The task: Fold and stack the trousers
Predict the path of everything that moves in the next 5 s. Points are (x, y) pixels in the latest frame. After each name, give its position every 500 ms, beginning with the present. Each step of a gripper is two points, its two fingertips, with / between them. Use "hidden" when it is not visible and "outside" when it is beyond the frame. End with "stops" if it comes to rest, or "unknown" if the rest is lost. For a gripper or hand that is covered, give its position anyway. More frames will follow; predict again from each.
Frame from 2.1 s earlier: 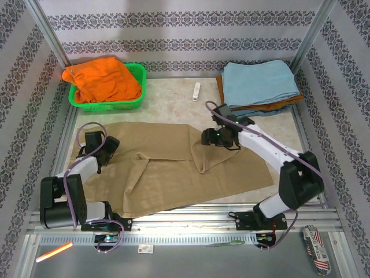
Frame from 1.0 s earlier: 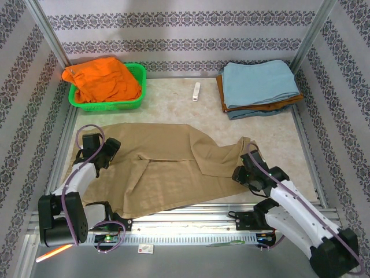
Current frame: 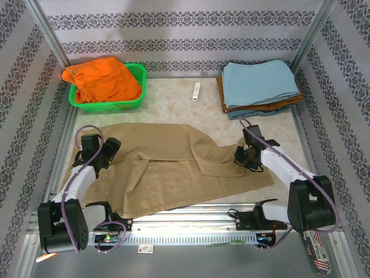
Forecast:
khaki trousers: (153, 168) (154, 167) (157, 165) (158, 162) (157, 165) (158, 164) (158, 164) (158, 164) (157, 163) (157, 162) (156, 157)
robot's left gripper: (110, 157)/(117, 144) (110, 155)/(117, 142) (109, 153)/(116, 140) (110, 156)/(118, 143) (112, 160)/(119, 148) (147, 141)/(162, 137) (182, 149)/(198, 150) (186, 152)/(191, 154) (184, 148)/(189, 150) (185, 147)/(185, 148) (155, 112)/(155, 112)
robot's right gripper: (237, 161)/(240, 162) (256, 130)/(256, 130) (260, 126)/(260, 126) (209, 84)/(209, 84) (252, 125)/(252, 125) (255, 119)/(255, 119) (255, 115)/(255, 115) (255, 114)/(255, 114) (255, 114)/(255, 114) (255, 114)/(255, 114) (236, 79)/(236, 79)

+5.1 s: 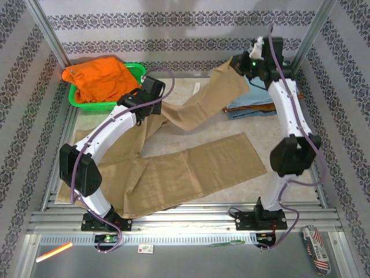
khaki trousers: (156, 156) (156, 162) (156, 164) (157, 165) (157, 164) (156, 156) (156, 156) (156, 156) (159, 158) (162, 160) (163, 160)
robot's left gripper: (150, 103)/(150, 103) (171, 132)/(171, 132) (187, 163)/(199, 168) (138, 129)/(157, 125) (121, 145)/(137, 136) (116, 130)/(129, 120) (125, 137)/(140, 127) (138, 147)/(153, 137) (141, 146)/(155, 137) (140, 141)/(153, 131) (135, 139)/(149, 129)
robot's right gripper: (230, 63)/(231, 64) (245, 105)/(245, 105) (260, 134)/(260, 134) (264, 126)/(269, 134) (233, 141)/(239, 146) (249, 140)/(255, 148) (255, 150)/(262, 159) (251, 161)/(254, 163) (269, 164)/(269, 164) (263, 159)/(269, 165) (264, 130)/(273, 137)

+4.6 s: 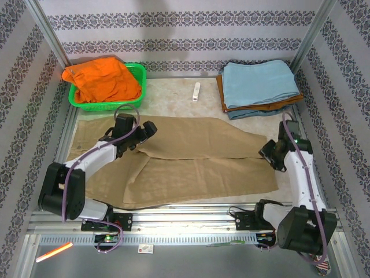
khaki trousers: (162, 160) (163, 160) (164, 160) (164, 160) (165, 160) (167, 159) (168, 158) (167, 156) stops
robot's left gripper: (140, 139)/(154, 129) (135, 140)/(149, 129) (136, 140)/(149, 130) (136, 142)/(149, 132) (136, 142)/(149, 132) (135, 142)/(148, 131) (133, 136)/(147, 126) (130, 129)/(142, 118) (127, 123)/(139, 112) (116, 137)/(130, 124) (106, 163)/(119, 148)
robot's right gripper: (263, 155)/(269, 161) (263, 130)/(272, 136) (259, 134)/(267, 139) (261, 137)/(268, 142) (268, 131)/(268, 131) (274, 105)/(274, 105) (263, 106)/(272, 112) (232, 139)/(236, 140) (234, 128)/(238, 130) (203, 151)/(205, 151) (205, 162)/(206, 162)

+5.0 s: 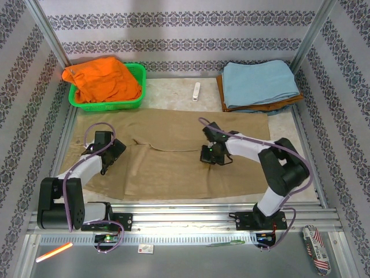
khaki trousers: (168, 155) (175, 156) (177, 156) (179, 156) (179, 156) (180, 156) (182, 156) (183, 156) stops
robot's left gripper: (106, 163)/(119, 148) (104, 167)/(117, 150) (107, 163)/(119, 147) (110, 161)/(121, 145) (111, 154)/(122, 138) (109, 156)/(121, 140) (85, 171)/(95, 151) (80, 199)/(86, 181) (82, 193)/(85, 182) (85, 184)/(85, 181) (84, 172)/(84, 171)
robot's right gripper: (205, 162)/(205, 162) (222, 159)/(227, 161) (252, 164)/(255, 167) (265, 167)/(266, 171) (245, 137)/(246, 138) (248, 141)/(248, 141) (227, 132)/(228, 133) (211, 150)/(216, 153) (214, 149)/(220, 152) (222, 149)/(227, 153) (232, 154)/(238, 158)

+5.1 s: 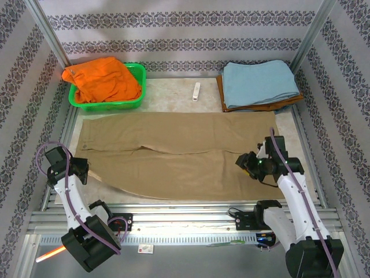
khaki trousers: (186, 155) (187, 155) (187, 154) (186, 153) (186, 152) (183, 149) (179, 146) (177, 143) stops
robot's left gripper: (85, 168)/(85, 168) (87, 162)/(87, 162) (87, 160)/(87, 160) (80, 150)/(80, 150) (71, 148)/(71, 148) (70, 145)/(70, 145) (70, 140)/(70, 140) (77, 129)/(77, 129) (83, 139)/(88, 124) (99, 167)/(107, 150) (100, 172)/(107, 157)
robot's right gripper: (237, 163)/(242, 169) (237, 187)/(243, 193) (231, 194)/(238, 199) (234, 182)/(234, 182) (246, 183)/(246, 183) (238, 156)/(238, 156) (225, 127)/(226, 127) (224, 125)/(224, 125) (222, 121)/(231, 125) (209, 157)/(218, 158) (210, 163)/(211, 163)

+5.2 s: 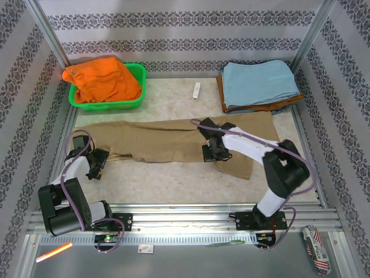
robot's left gripper: (100, 172)/(105, 157) (100, 172)/(103, 157) (100, 172)/(103, 157) (99, 169)/(103, 152) (102, 164)/(109, 151) (103, 168)/(108, 158) (102, 160)/(107, 150) (107, 160)/(110, 152) (109, 157)/(109, 157) (107, 163)/(107, 163) (100, 168)/(105, 159)
robot's right gripper: (213, 159)/(213, 159) (256, 123)/(257, 123) (272, 111)/(272, 111) (264, 110)/(273, 115) (197, 143)/(204, 145) (203, 148)/(210, 150) (205, 150)/(212, 153) (208, 151)/(215, 154) (209, 151)/(215, 154) (211, 149)/(217, 153) (215, 146)/(222, 150)

